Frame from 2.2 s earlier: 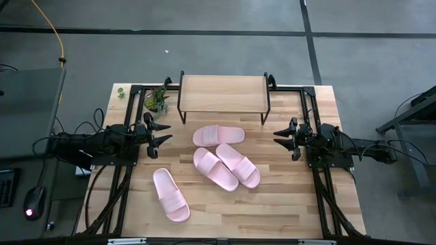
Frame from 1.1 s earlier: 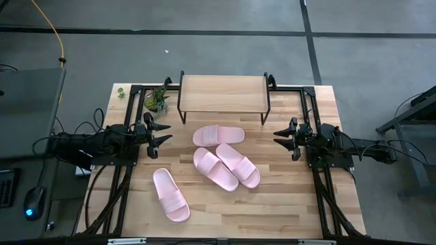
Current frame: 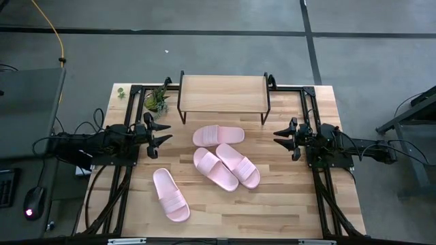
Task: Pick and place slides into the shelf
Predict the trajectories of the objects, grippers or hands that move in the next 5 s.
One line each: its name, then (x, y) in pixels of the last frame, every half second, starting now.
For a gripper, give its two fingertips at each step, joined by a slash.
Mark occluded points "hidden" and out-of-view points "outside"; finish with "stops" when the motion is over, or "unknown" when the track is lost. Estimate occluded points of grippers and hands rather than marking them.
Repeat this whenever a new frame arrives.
robot's left gripper: (171, 128)/(172, 135) (171, 128)/(172, 136) (171, 128)/(172, 135) (171, 128)/(172, 135) (172, 131)/(172, 138) (168, 130)/(168, 138) (156, 115)/(157, 123) (159, 117)/(159, 124) stops
robot's right gripper: (273, 139)/(273, 134) (273, 139)/(273, 134) (273, 139)/(273, 134) (273, 140)/(273, 133) (273, 140)/(273, 134) (274, 139)/(274, 133) (281, 128)/(282, 121) (274, 124)/(275, 117) (263, 132)/(264, 125) (266, 142)/(269, 135) (261, 149)/(265, 143)

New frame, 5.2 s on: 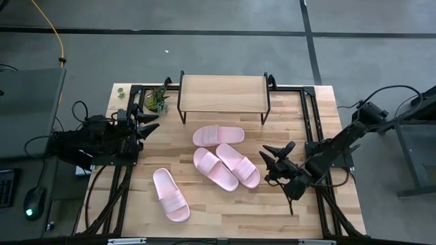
robot's left gripper: (159, 117)/(160, 124) (159, 118)/(160, 125) (160, 118)/(160, 125) (160, 119)/(160, 126) (166, 120)/(166, 127) (180, 121)/(180, 128) (190, 125)/(190, 132) stops
robot's right gripper: (259, 152)/(262, 146) (251, 164)/(254, 158) (248, 177)/(250, 172) (252, 179)/(253, 173) (253, 179)/(254, 174) (252, 177)/(253, 172) (249, 173)/(250, 168) (247, 169)/(249, 164) stops

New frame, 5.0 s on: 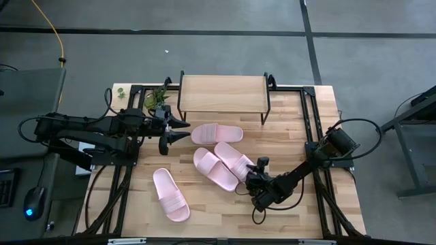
pink slide sandal: (236, 163) (236, 163) (239, 160) (242, 155) (243, 150) (244, 144) (245, 129) (252, 108) (258, 96) (255, 93) (253, 93)
robot's right gripper: (246, 168)/(246, 165) (246, 166)/(246, 166) (249, 162)/(249, 162) (256, 155)/(256, 155) (264, 147)/(264, 147) (256, 147)/(256, 147) (258, 132)/(258, 132) (266, 112)/(266, 112) (270, 100)/(270, 100) (267, 97)/(267, 97) (266, 98)/(266, 98)

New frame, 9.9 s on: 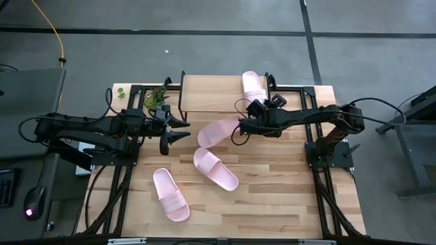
robot's left gripper: (190, 125)/(190, 133) (190, 125)/(190, 132) (190, 125)/(190, 132) (190, 125)/(190, 132) (190, 125)/(190, 132) (190, 125)/(190, 132) (190, 125)/(190, 132) (184, 127)/(183, 135) (180, 130)/(179, 138) (179, 138)/(177, 145) (173, 147)/(171, 154)
robot's right gripper: (261, 103)/(265, 100) (261, 104)/(265, 101) (261, 105)/(265, 102) (261, 105)/(265, 101) (261, 106)/(264, 103) (251, 113)/(254, 109) (243, 125)/(245, 121) (239, 131)/(241, 127) (234, 138)/(236, 133) (229, 152)/(230, 146) (228, 154)/(230, 149)

